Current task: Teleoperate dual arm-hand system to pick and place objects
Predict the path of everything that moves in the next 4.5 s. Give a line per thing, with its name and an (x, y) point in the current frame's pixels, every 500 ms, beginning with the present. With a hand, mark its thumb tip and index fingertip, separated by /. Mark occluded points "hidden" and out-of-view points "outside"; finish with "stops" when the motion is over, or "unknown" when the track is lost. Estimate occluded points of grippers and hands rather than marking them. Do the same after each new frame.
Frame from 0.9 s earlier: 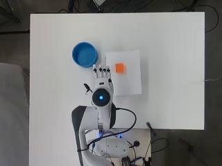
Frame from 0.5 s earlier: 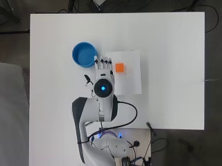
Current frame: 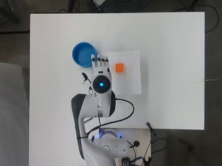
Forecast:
orange cube: (120, 68) (120, 68) (120, 68) (118, 72) (103, 66) (85, 57) (80, 52) (84, 52) (80, 47) hidden
five-fingered robot hand: (83, 73)/(93, 55) (106, 64)/(120, 52) (108, 66)/(120, 53) (110, 71)/(117, 64) (96, 65)/(101, 58) (77, 56)/(80, 47) (73, 53)/(75, 44) (79, 54)/(81, 45) (75, 50)/(76, 40) (70, 49)/(76, 31)

